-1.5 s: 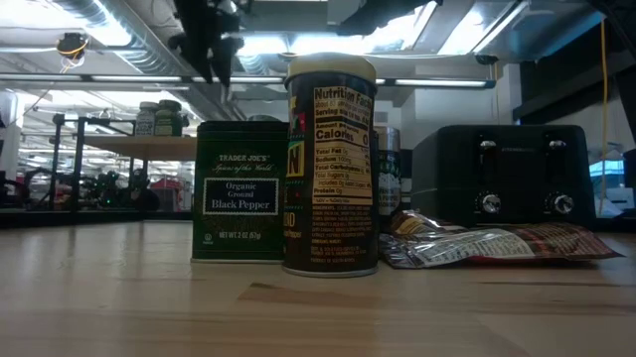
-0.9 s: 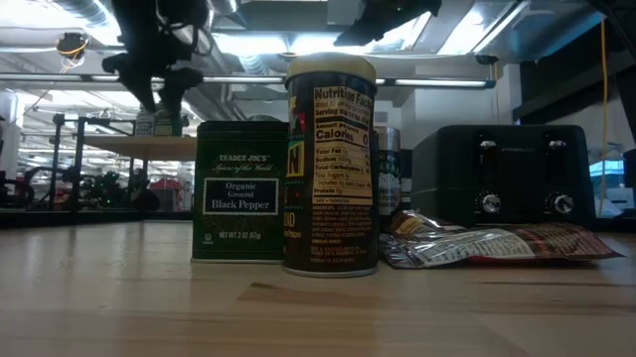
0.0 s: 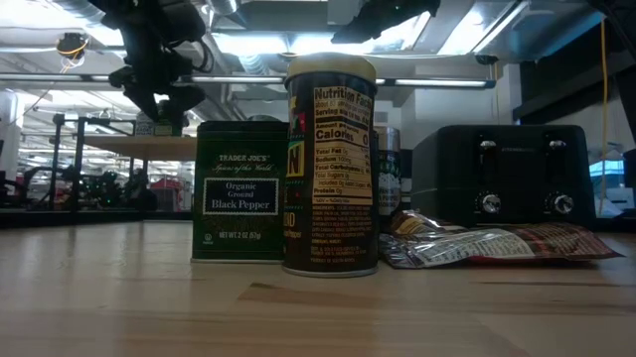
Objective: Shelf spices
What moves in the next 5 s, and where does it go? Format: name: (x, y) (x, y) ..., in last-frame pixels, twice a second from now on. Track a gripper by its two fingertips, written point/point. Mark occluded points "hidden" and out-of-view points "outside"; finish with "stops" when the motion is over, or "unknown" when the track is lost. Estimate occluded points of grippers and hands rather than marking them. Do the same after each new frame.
oregano jar with green lid: (261, 183) (261, 183) (261, 183) (261, 183) (261, 183) (261, 183) (261, 183) (261, 183) (261, 183) (261, 183) (242, 193)
robot's left gripper: (159, 120)/(179, 128) (164, 125)/(184, 131) (166, 124)/(186, 129) (188, 99)/(205, 100) (229, 92)/(234, 85) (250, 79)/(245, 61) (259, 88)/(245, 62) (268, 109)/(252, 89) (264, 110)/(247, 88) (265, 113)/(248, 94) (263, 129)/(248, 115)
robot's right gripper: (336, 31)/(333, 37) (336, 31)/(333, 37) (336, 31)/(333, 37) (339, 34)/(336, 41) (355, 26)/(345, 39) outside/(343, 16) outside outside outside outside outside

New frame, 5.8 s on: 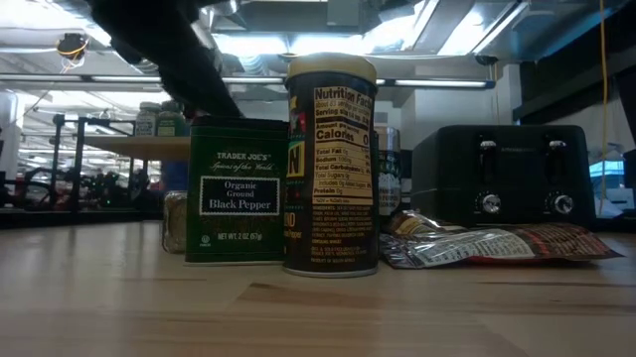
oregano jar with green lid: (214, 221) (214, 221) (201, 221) (189, 220) (107, 231) (69, 236) (68, 236) (68, 236) (68, 236) (87, 238) (112, 224)
robot's left gripper: (235, 117)/(218, 90) (198, 168)/(191, 152) (204, 224)/(199, 221) (174, 228)/(161, 227) (97, 248)/(70, 250) (119, 194)/(89, 178) (176, 99)/(130, 53) (201, 113)/(118, 92) (186, 117)/(63, 93) (172, 207)/(33, 221) (167, 234)/(59, 246)
robot's right gripper: outside outside (399, 33)/(382, 48) (396, 72)/(385, 78) (388, 75)/(379, 80) (382, 81)/(374, 83) stops

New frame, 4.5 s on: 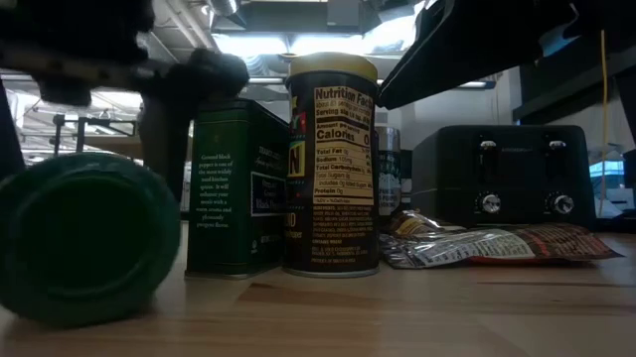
oregano jar with green lid: (87, 238) (112, 224) (114, 147) (120, 64) (159, 46) (184, 20) (196, 16) hidden hidden hidden (438, 103)
green black pepper tin: (240, 188) (242, 189) (252, 190) stops
robot's left gripper: (172, 207)/(33, 221) (167, 234)/(59, 246) (144, 124)/(90, 120) (136, 87)/(133, 72) (167, 52)/(172, 34) (198, 36)/(203, 16) (214, 32)/(221, 13) (215, 38)/(223, 12) outside outside outside
robot's right gripper: (380, 80)/(375, 84) (380, 81)/(375, 84) (380, 80)/(375, 84) (331, 2)/(335, 26) outside/(261, 1) outside outside outside outside outside outside/(358, 28)

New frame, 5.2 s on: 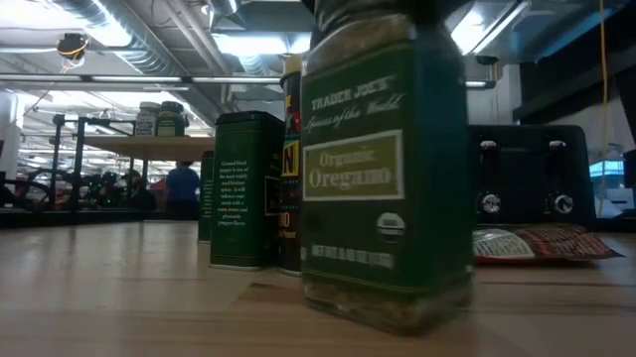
oregano jar with green lid: (386, 149) (375, 149) (375, 149) (375, 149) (359, 149) (340, 149) (343, 146) (344, 145) (340, 144) (338, 142) (337, 139)
robot's left gripper: outside outside outside outside outside (357, 37)/outside (343, 44)/outside (368, 21)/outside (346, 55)/outside (341, 46)/outside (341, 57)/outside
robot's right gripper: outside/(315, 29) outside outside/(533, 4) outside/(491, 70) (403, 120)/(413, 138) (398, 112)/(412, 129) (395, 120)/(411, 133) stops

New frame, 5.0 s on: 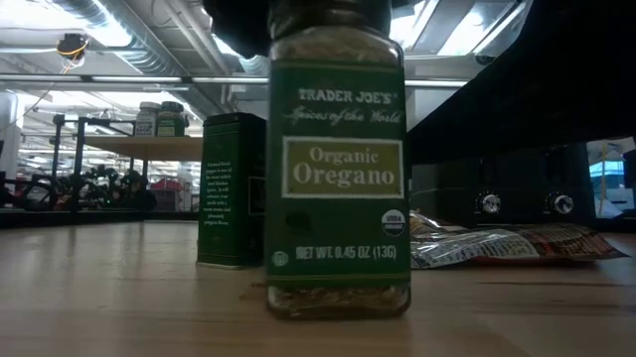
oregano jar with green lid: (337, 139) (340, 140) (317, 114) (214, 5) hidden (227, 51) (221, 84) (211, 91) (219, 59) (217, 25) (225, 50)
green black pepper tin: (245, 190) (245, 190) (245, 190) (245, 190) (225, 190) (191, 190) (178, 189) stops
seasoning canister with yellow lid: hidden hidden hidden (350, 166) (315, 168) (266, 171) (252, 172) stops
dark green tin with barcode: hidden hidden hidden hidden hidden (313, 195) (304, 195) stops
robot's left gripper: (341, 57)/outside (380, 89)/(391, 20) (381, 82)/(391, 29) outside outside (236, 46)/(235, 40) (234, 109)/(236, 104) (233, 114)/(236, 108) (234, 86)/(239, 82) (241, 30)/(243, 21) (233, 75)/(237, 70)
robot's right gripper: (399, 123)/(412, 137) (400, 123)/(412, 137) (401, 125)/(413, 138) (401, 126)/(413, 138) (352, 150)/(375, 151) (292, 208)/(308, 194) (287, 214)/(297, 198) (280, 211)/(294, 199) (318, 201)/(324, 185) (345, 82)/(346, 86) (321, 65)/(326, 64)

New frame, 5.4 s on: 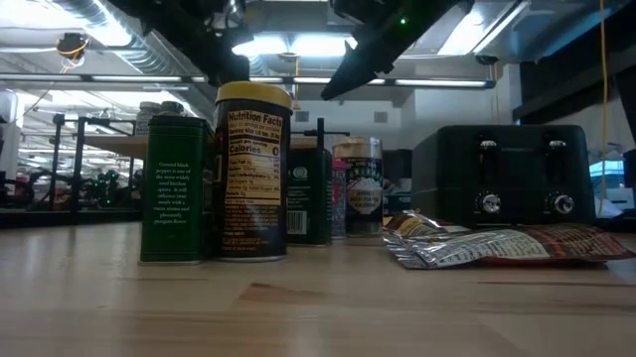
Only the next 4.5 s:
oregano jar with green lid: (233, 79) (222, 106) (214, 118) (213, 119) (211, 119) (209, 119) (205, 119) (199, 119) stops
robot's left gripper: (256, 104)/(263, 106) (242, 125)/(248, 129) (219, 133)/(227, 139) (258, 107)/(266, 110) (263, 112)/(270, 123) (242, 121)/(247, 135) (233, 126)/(237, 140) (223, 127)/(227, 141) (213, 119)/(219, 133) (227, 112)/(234, 125)
robot's right gripper: (322, 88)/(328, 88) (331, 110)/(334, 105) (332, 112)/(333, 105) (329, 109)/(331, 103) (326, 105)/(328, 99) (326, 105)/(328, 99) (327, 106)/(329, 100) (330, 115)/(332, 108) (328, 112)/(330, 105) (325, 110)/(328, 103)

